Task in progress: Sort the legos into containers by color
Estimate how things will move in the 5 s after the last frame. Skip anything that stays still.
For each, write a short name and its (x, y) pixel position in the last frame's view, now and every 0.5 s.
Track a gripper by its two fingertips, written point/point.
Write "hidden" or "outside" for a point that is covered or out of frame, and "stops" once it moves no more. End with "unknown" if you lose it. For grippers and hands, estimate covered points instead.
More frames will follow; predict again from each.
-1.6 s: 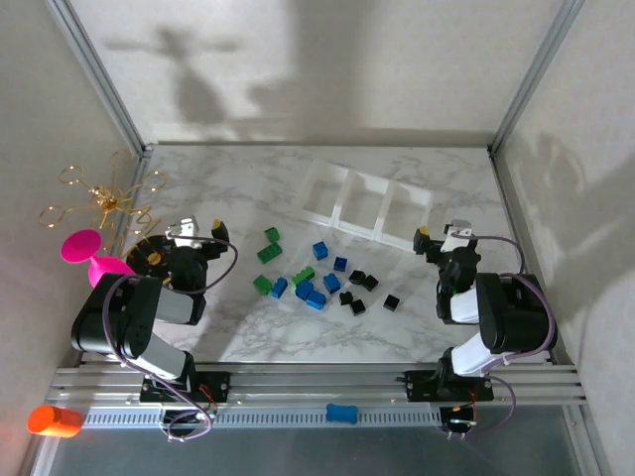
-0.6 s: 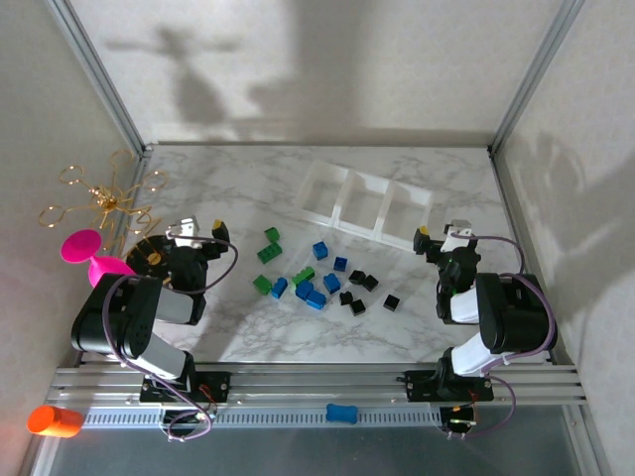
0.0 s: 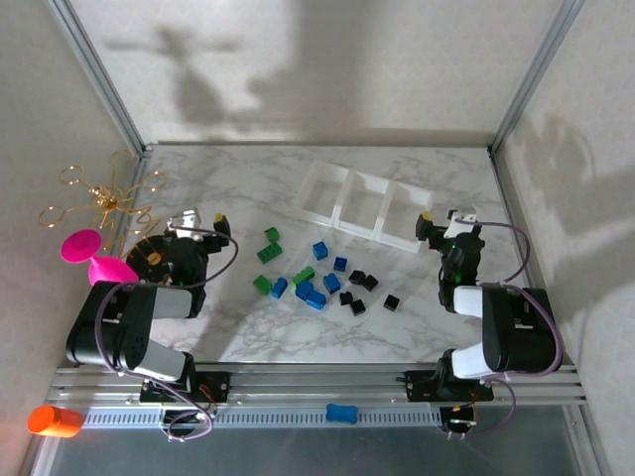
robot's left gripper: (183, 222)/(217, 216) (178, 209)/(214, 201) (200, 215)/(231, 204) (244, 233)/(274, 231) (265, 253)/(296, 251) (266, 252)/(298, 250) (263, 252)/(295, 249) (262, 253)/(294, 250) (262, 252)/(294, 249) (267, 242)/(299, 239) (285, 238)/(317, 236)
robot's right gripper: (428, 214)/(462, 218) (454, 201)/(483, 217) (421, 203)/(450, 218) (369, 247)/(400, 253) (353, 271)/(378, 268) (344, 276)/(365, 269) (343, 285)/(359, 277) (344, 281)/(358, 274) (347, 279)/(357, 275) (357, 257)/(366, 255) (399, 218)/(409, 220)

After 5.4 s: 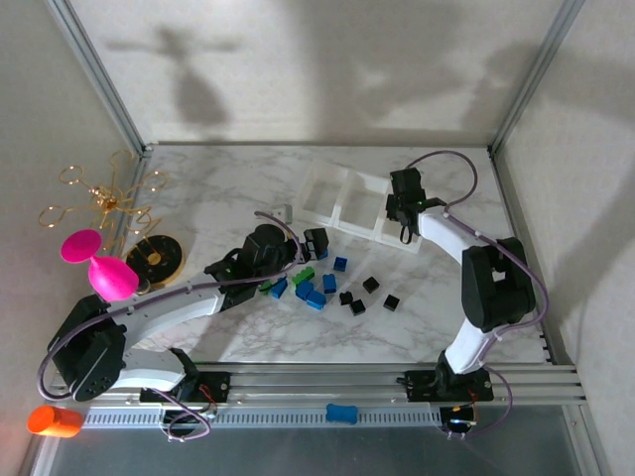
robot's left gripper: (291, 233)/(322, 231) (292, 233)/(323, 231) (291, 229)/(323, 228) (289, 244)/(319, 243) (295, 257)/(325, 257) (294, 258)/(324, 258) (293, 259)/(324, 259) (294, 249)/(325, 249) (306, 234)/(338, 235) (303, 227)/(335, 225) (301, 225)/(332, 222)
robot's right gripper: (399, 206)/(408, 208) (399, 208)/(412, 210) (396, 196)/(414, 199) (382, 248)/(404, 253) (379, 296)/(403, 303) (382, 298)/(398, 303) (385, 298)/(396, 301) (395, 247)/(406, 250) (405, 206)/(416, 209) (406, 198)/(418, 201) (402, 193)/(416, 197)

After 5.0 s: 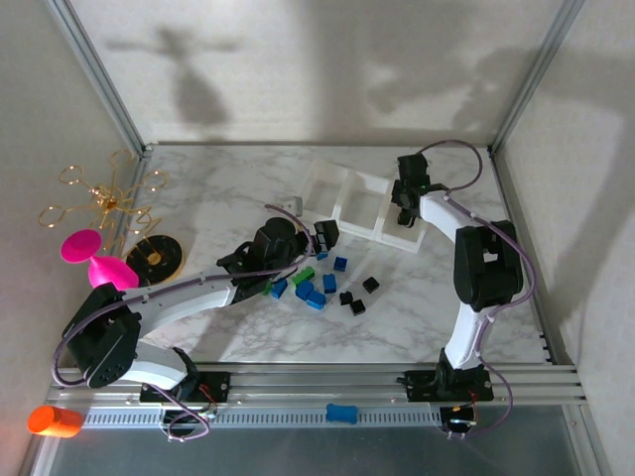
robot's left gripper: (301, 225)/(332, 222) (297, 219)/(328, 217) (284, 237)/(314, 234) (279, 245)/(308, 241) (276, 245)/(306, 241) (275, 245)/(304, 240) (275, 245)/(305, 241) (288, 236)/(318, 233) (294, 231)/(324, 229) (294, 230)/(325, 229) (288, 228)/(318, 226)
robot's right gripper: (402, 193)/(416, 197) (394, 189)/(410, 193) (366, 243)/(386, 245) (358, 273)/(379, 272) (354, 284)/(370, 282) (359, 285)/(371, 284) (365, 272)/(376, 271) (401, 215)/(412, 217) (400, 203)/(411, 206) (398, 198)/(412, 201) (380, 211)/(397, 213)

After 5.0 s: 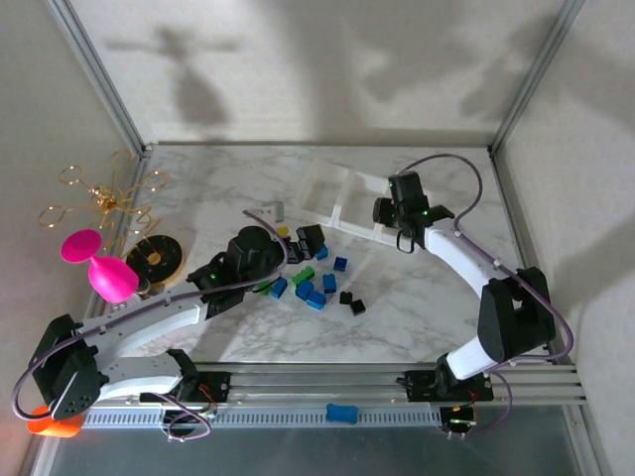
black lego brick: (345, 297) hidden hidden hidden hidden hidden hidden hidden (397, 226) (395, 229) hidden
robot's left gripper: (288, 228)/(318, 226) (272, 242)/(303, 239) (266, 249)/(297, 245) (265, 251)/(296, 246) (265, 251)/(296, 246) (267, 248)/(298, 243) (286, 235)/(316, 231) (298, 229)/(328, 226) (300, 228)/(331, 226) (297, 224)/(327, 223) (281, 241)/(310, 238)
robot's right gripper: (381, 210)/(397, 213) (351, 259)/(370, 258) (337, 287)/(357, 284) (338, 296)/(355, 293) (342, 297)/(353, 295) (349, 261)/(361, 261) (398, 211)/(409, 214) (394, 211)/(406, 214) (394, 208)/(409, 211) (387, 199)/(404, 202) (363, 252)/(382, 253)

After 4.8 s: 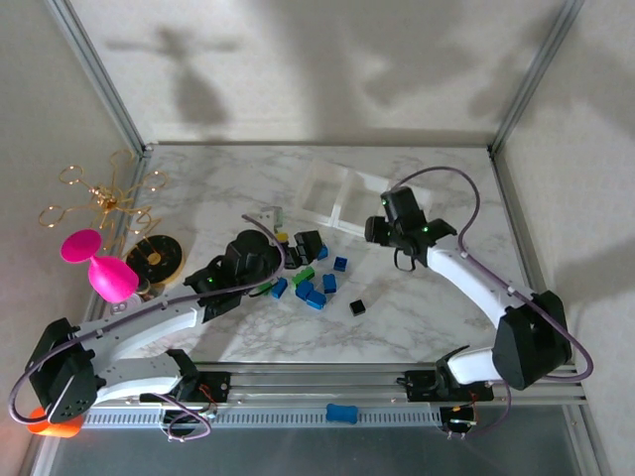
black lego brick: (357, 307) hidden hidden hidden hidden hidden hidden hidden hidden (406, 204) (406, 204)
robot's left gripper: (287, 235)/(317, 233) (272, 248)/(302, 244) (266, 253)/(296, 248) (266, 252)/(296, 247) (268, 250)/(298, 245) (282, 237)/(313, 234) (295, 231)/(326, 229) (295, 231)/(326, 228) (288, 224)/(318, 222) (270, 236)/(301, 232) (262, 243)/(293, 236)
robot's right gripper: (372, 229)/(390, 231) (350, 282)/(370, 280) (348, 308)/(366, 305) (353, 308)/(365, 306) (358, 275)/(369, 275) (398, 211)/(409, 213) (398, 200)/(409, 203) (399, 195)/(413, 199) (384, 195)/(401, 199) (343, 239)/(362, 239) (329, 256)/(349, 257)

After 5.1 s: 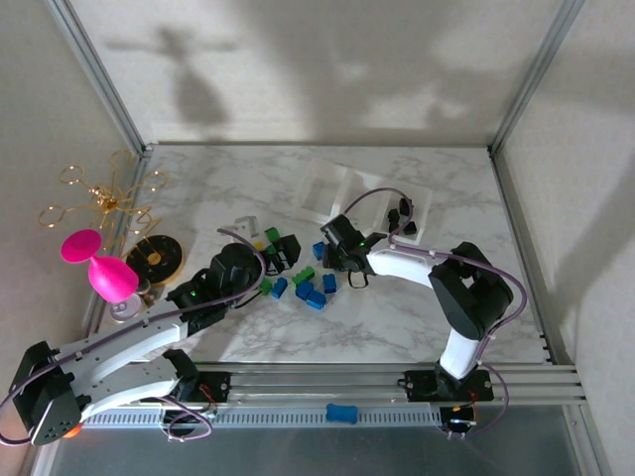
robot's left gripper: (262, 243)/(292, 236) (261, 246)/(291, 239) (261, 246)/(291, 239) (268, 239)/(299, 233) (277, 235)/(308, 230) (276, 232)/(306, 227) (263, 238)/(293, 231) (253, 246)/(283, 237) (252, 248)/(281, 239) (252, 248)/(283, 239) (264, 241)/(295, 234)
robot's right gripper: (331, 257)/(349, 258) (335, 262)/(348, 262) (337, 251)/(348, 251) (356, 206)/(367, 207) (356, 198)/(368, 199) (349, 193)/(365, 193) (319, 223)/(336, 221) (311, 243)/(328, 240) (312, 248)/(323, 246) (317, 234)/(328, 232) (351, 196)/(362, 196)

